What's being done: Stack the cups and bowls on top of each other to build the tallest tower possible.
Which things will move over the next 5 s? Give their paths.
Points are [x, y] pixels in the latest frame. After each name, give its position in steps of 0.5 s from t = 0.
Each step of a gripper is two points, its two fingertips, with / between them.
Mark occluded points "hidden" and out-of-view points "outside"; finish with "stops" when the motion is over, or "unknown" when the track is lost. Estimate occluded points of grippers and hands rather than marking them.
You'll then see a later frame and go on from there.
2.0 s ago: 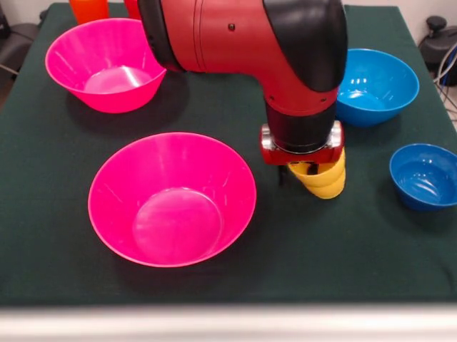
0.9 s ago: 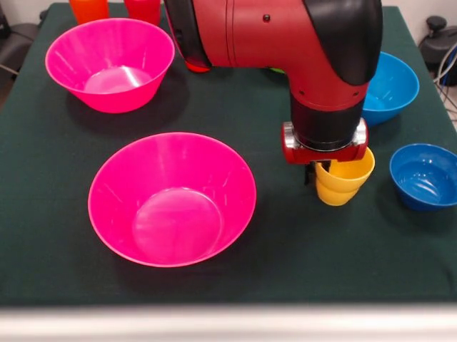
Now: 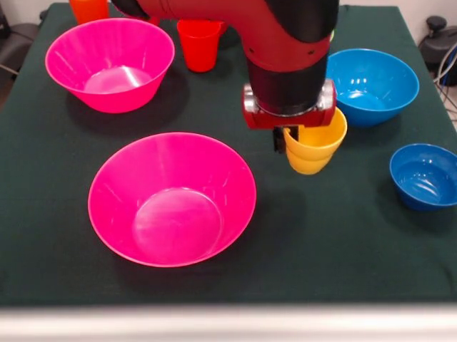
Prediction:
yellow cup: [315, 139] [315, 117] [303, 122] [275, 137] [236, 151] [195, 172] [172, 183] [172, 180] [173, 181] [171, 185] [169, 192]
robot gripper: [279, 152]/[294, 149] [278, 132]/[293, 129] [268, 138]/[283, 135] [240, 153]/[256, 150] [204, 167]/[219, 164] [165, 187]/[181, 185] [145, 199]/[161, 197] [147, 195]/[162, 193] [148, 196]/[163, 194] [147, 200]/[162, 198] [145, 208]/[160, 206]

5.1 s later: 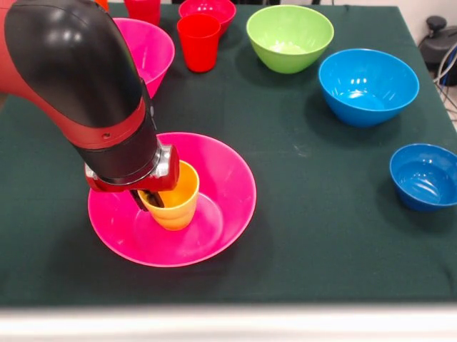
yellow cup: [169, 194] [173, 194] [173, 194] [175, 194] [184, 194] [192, 195] [193, 196] [193, 198] [187, 202] [182, 204] [180, 205]
robot gripper: [145, 210]/[160, 207] [135, 212]/[174, 207] [137, 213]/[176, 207] [142, 211]/[181, 206] [153, 202]/[194, 198] [159, 195]/[198, 192] [160, 193]/[191, 191] [156, 196]/[175, 194] [148, 199]/[164, 198] [143, 200]/[159, 199] [141, 200]/[158, 200]

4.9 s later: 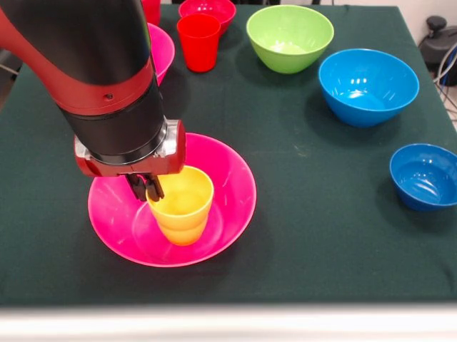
yellow cup: [180, 204] [179, 205] [179, 205] [181, 205] [181, 204] [174, 204] [159, 205] [156, 204] [166, 197] [171, 190] [171, 190]
robot gripper: [141, 200]/[158, 199] [141, 201]/[157, 200] [141, 202]/[157, 201] [144, 204]/[159, 203] [145, 205]/[160, 204] [138, 205]/[153, 204] [123, 206]/[138, 204] [120, 205]/[135, 204] [131, 197]/[146, 194] [136, 191]/[151, 189] [136, 191]/[151, 189]

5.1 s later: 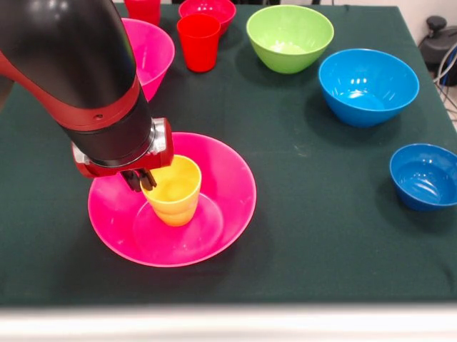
yellow cup: [171, 190] [168, 190] [165, 191] [168, 195] [174, 200] [180, 202] stops
robot gripper: [136, 191]/[151, 189] [133, 191]/[147, 189] [130, 192]/[145, 191] [133, 197]/[148, 195] [139, 201]/[154, 199] [135, 206]/[164, 201] [126, 207]/[170, 199] [130, 199]/[173, 191] [139, 184]/[183, 174] [134, 170]/[179, 160] [149, 85]/[192, 73]

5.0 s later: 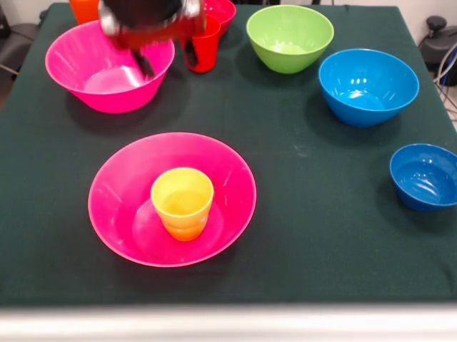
robot gripper: [150, 76]/[193, 65] [155, 6]/[199, 0] outside outside outside outside outside outside outside [206, 7]/[237, 4] [211, 16]/[241, 14]

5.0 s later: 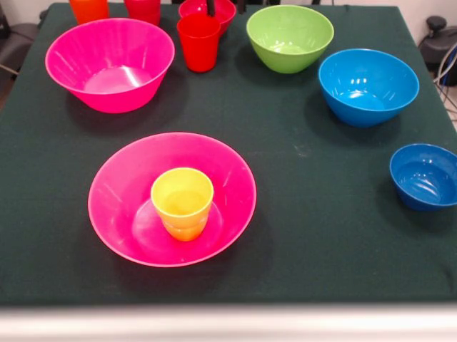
red cup: [199, 43] [221, 38] [231, 41] [230, 41] [228, 40] [224, 38] stops
small red bowl: [207, 16] [206, 16] [203, 13] [196, 14] stops
robot gripper: [211, 16]/[241, 14] [224, 16]/[253, 16] [228, 16]/[257, 16] [223, 16]/[251, 13] [223, 14]/[252, 11] outside outside outside [261, 33]/[292, 26] [256, 52]/[288, 45] [253, 62]/[285, 55]

